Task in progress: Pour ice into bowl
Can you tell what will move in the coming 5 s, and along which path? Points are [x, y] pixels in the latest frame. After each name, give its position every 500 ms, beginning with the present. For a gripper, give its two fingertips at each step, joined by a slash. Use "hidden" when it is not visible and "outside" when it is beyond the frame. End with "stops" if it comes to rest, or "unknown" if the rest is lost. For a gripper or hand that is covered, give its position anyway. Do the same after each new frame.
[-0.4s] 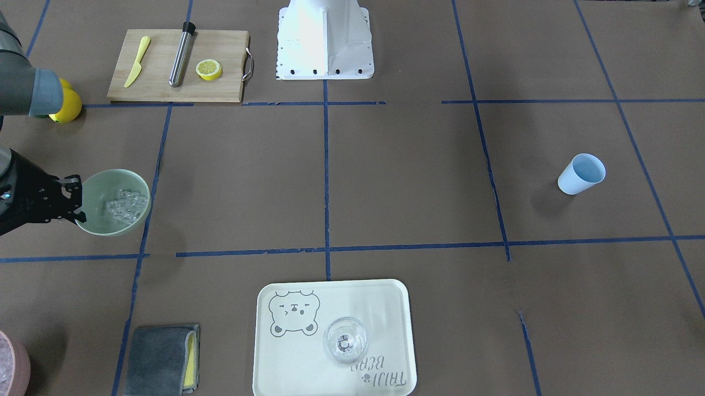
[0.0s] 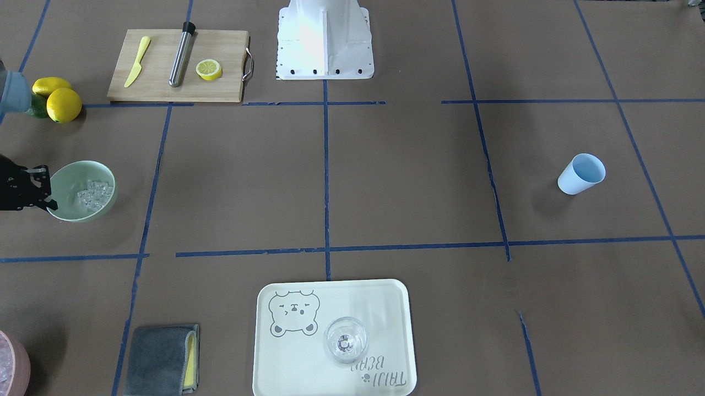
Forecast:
robot's right gripper: [51, 214]/[49, 216] [44, 210]/[42, 211] [48, 205]/[19, 220] outside outside outside outside outside stops

